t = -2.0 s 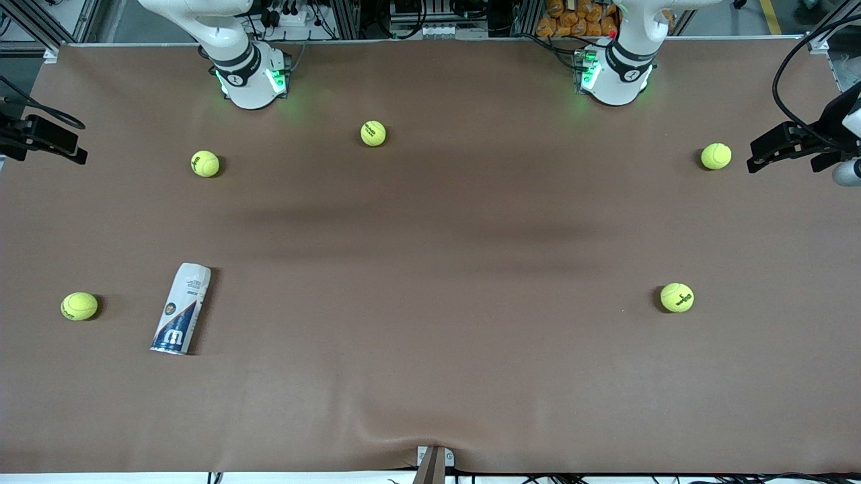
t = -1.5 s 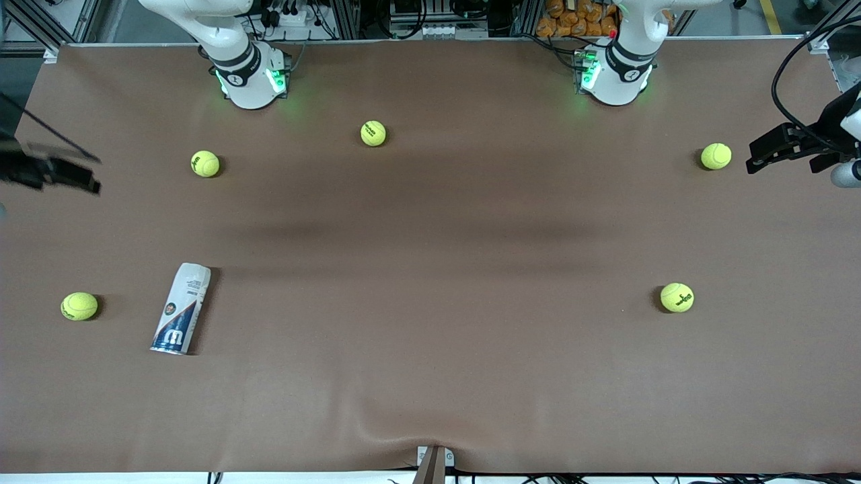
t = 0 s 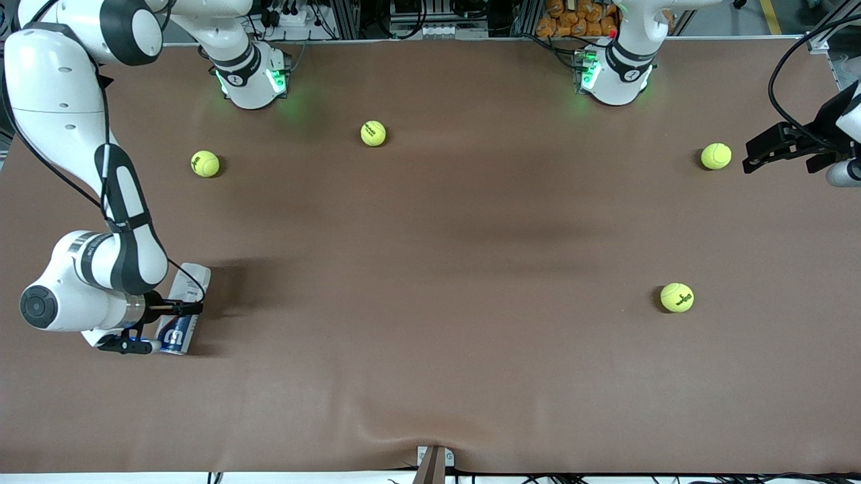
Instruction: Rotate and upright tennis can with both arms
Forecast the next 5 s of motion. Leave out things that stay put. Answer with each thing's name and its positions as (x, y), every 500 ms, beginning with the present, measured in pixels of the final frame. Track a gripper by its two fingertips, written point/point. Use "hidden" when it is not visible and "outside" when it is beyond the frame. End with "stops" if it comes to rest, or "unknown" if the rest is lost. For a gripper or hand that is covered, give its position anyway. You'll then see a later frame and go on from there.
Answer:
white and blue tennis can: (182, 309) (185, 309) (230, 318) (368, 295) (416, 257) (414, 262) stops
robot's left gripper: (747, 169)/(806, 167) (747, 169)/(806, 167) (746, 169)/(805, 167) (744, 169)/(803, 168) (745, 169)/(804, 168) (742, 169)/(800, 168) (740, 167)/(799, 166) (731, 165)/(787, 166) (666, 171)/(705, 178) (612, 203)/(637, 211) (563, 223)/(579, 231)
robot's right gripper: (165, 305)/(198, 308) (176, 307)/(198, 306) (214, 322)/(235, 310) (339, 304)/(348, 277) (416, 269)/(412, 244) (413, 282)/(408, 250) (405, 266)/(404, 230) (292, 287)/(316, 248) (148, 276)/(191, 243) (62, 222)/(118, 207) (44, 191)/(100, 185)

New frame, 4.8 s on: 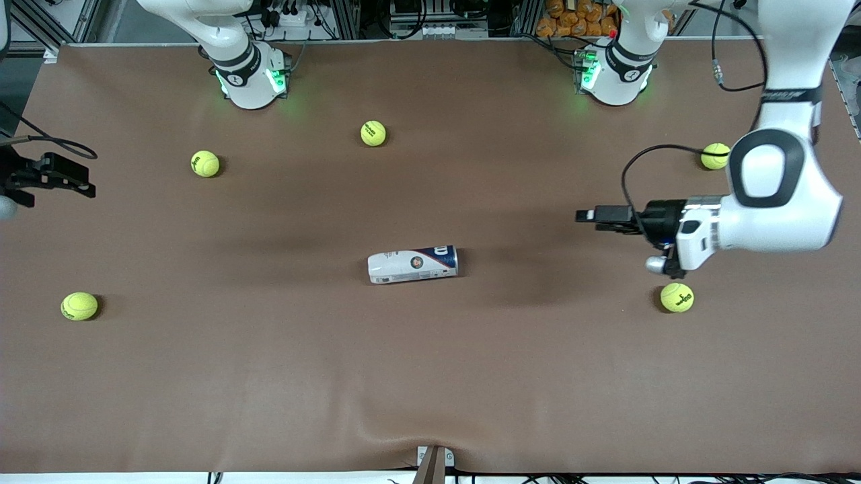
white and blue tennis can: (413, 265) (413, 265) (413, 265) (413, 265) (413, 265) (412, 265) (412, 265) (406, 266) (421, 258) (441, 247) (448, 216)
robot's left gripper: (578, 217)/(597, 225) (535, 232)/(548, 241) (494, 240)/(503, 247) (462, 246)/(470, 249) (454, 257)/(461, 259) (444, 259)/(450, 260) (445, 262)/(446, 262) (439, 265)/(439, 265) (441, 256)/(442, 256) (457, 246)/(458, 246) (449, 204)/(451, 204)
robot's right gripper: (35, 203)/(92, 193) (44, 182)/(100, 179) (37, 168)/(91, 174) (31, 165)/(85, 171) (9, 162)/(63, 170) (18, 159)/(73, 166) stops

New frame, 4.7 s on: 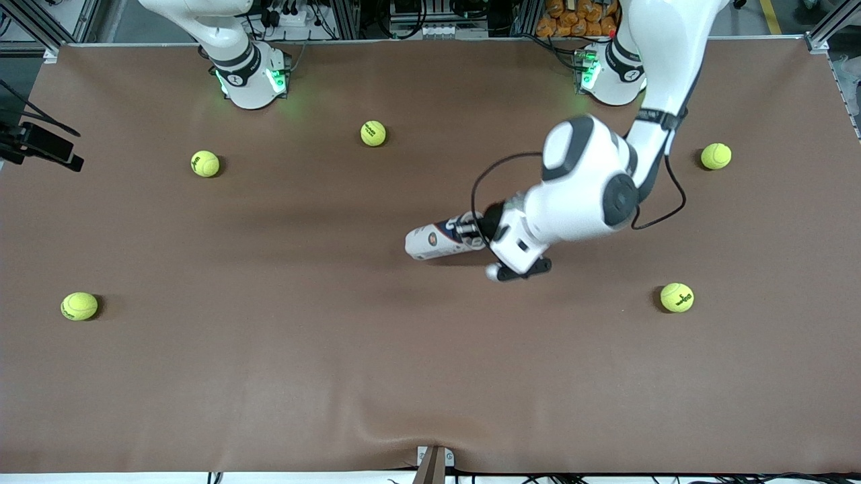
white and blue tennis can: (447, 237) (449, 201) (448, 192) stops
robot's left gripper: (454, 233)/(455, 233) (440, 187)/(442, 186) (431, 179)/(433, 179) (431, 182)/(433, 182) (432, 184)/(434, 184) (425, 186)/(438, 183) (410, 185)/(444, 177) (417, 192)/(458, 181) (453, 218)/(497, 206) (522, 235)/(567, 224) (601, 214)/(653, 205)

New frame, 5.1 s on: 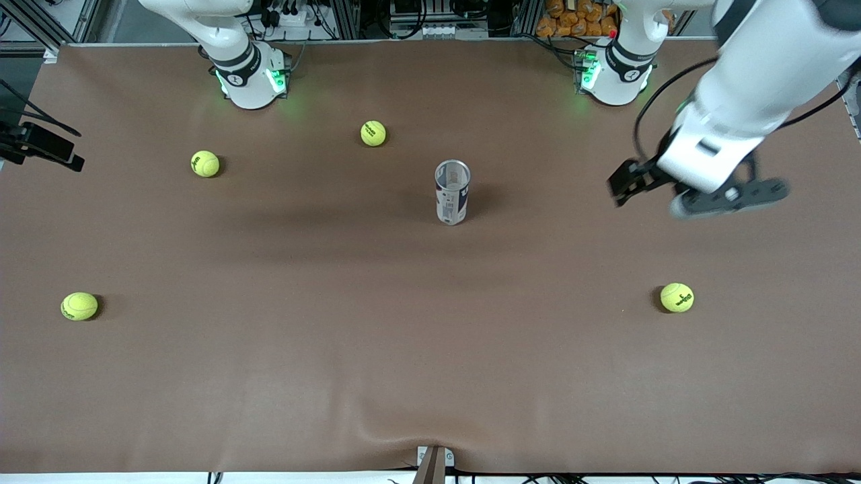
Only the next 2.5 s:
robot's left gripper: (620, 200)/(674, 192) (692, 140)/(754, 133) (766, 165)/(829, 162) (764, 157)/(826, 154) stops

